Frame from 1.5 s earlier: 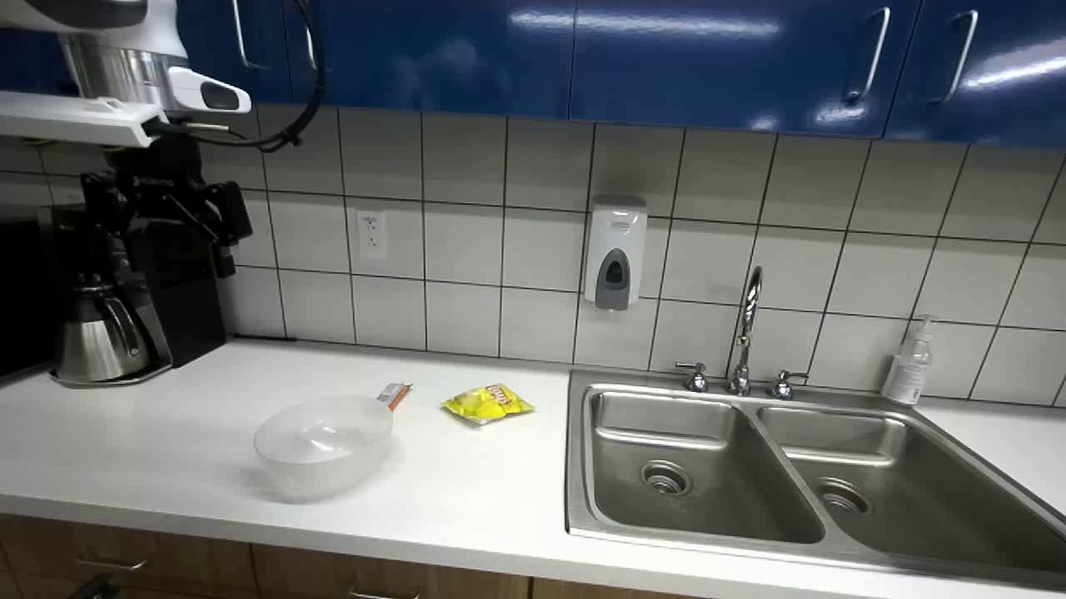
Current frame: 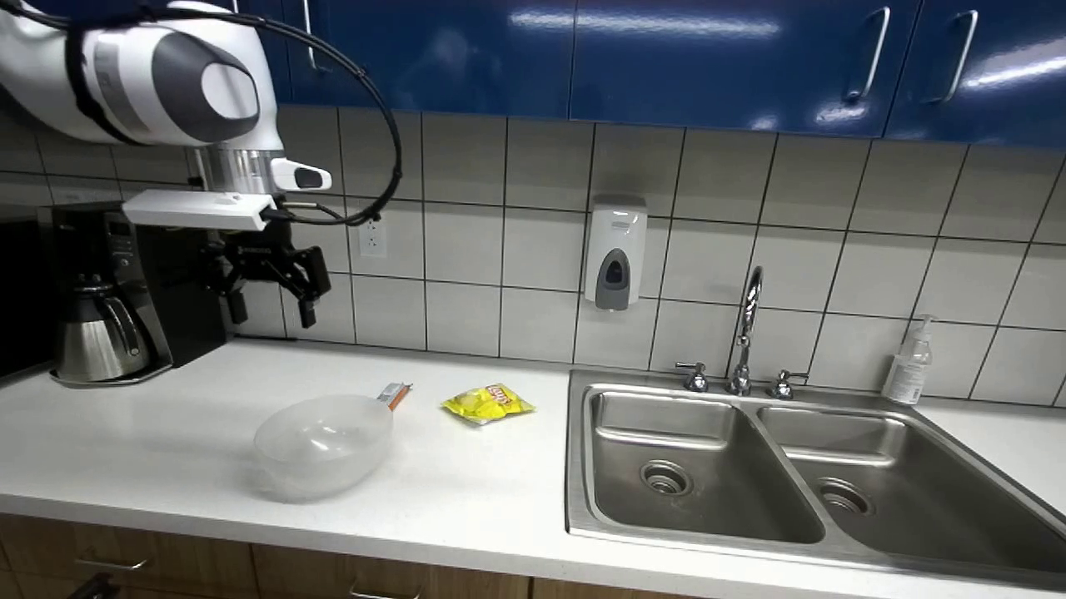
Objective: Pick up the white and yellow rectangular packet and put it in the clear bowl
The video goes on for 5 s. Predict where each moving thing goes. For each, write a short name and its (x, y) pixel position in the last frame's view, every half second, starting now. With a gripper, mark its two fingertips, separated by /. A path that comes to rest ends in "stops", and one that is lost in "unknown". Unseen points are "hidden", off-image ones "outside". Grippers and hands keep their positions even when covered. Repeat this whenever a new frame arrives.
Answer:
white and orange rectangular packet: (388, 399) (388, 399) (388, 399) (388, 399) (388, 399) (388, 399) (388, 399) (388, 399) (389, 399) (391, 396) (388, 372)
gripper: (309, 324)/(244, 323) (359, 335)/(304, 333) (397, 347)/(348, 344) (417, 363)/(372, 361) (418, 374)/(375, 372) (417, 386)/(375, 385) (414, 393)/(374, 389) (413, 396)/(375, 391) (412, 398)/(380, 393) (404, 397)/(388, 395) (404, 371)/(387, 368)

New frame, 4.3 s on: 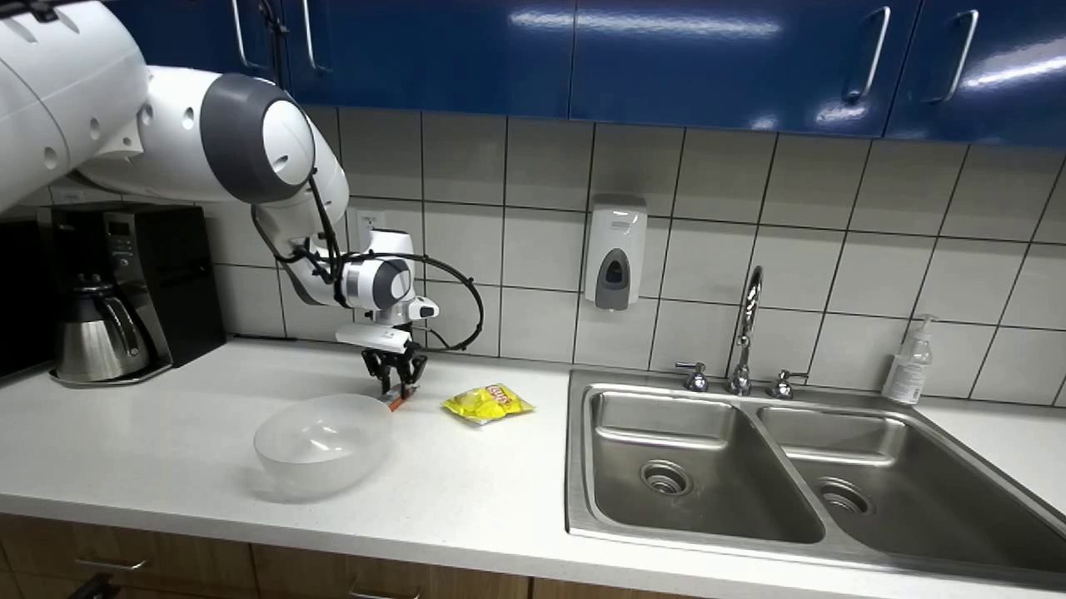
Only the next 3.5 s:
white and orange rectangular packet: (391, 399) (391, 388) (383, 341) (357, 368) (331, 396) (307, 422) (322, 441) (330, 451)
gripper: (405, 397)/(387, 395) (404, 387)/(388, 384) (396, 339)/(379, 336) (359, 336)/(340, 332) (328, 381)/(306, 377) (328, 418)/(305, 413) (342, 440)/(321, 435) (358, 427)/(312, 416)

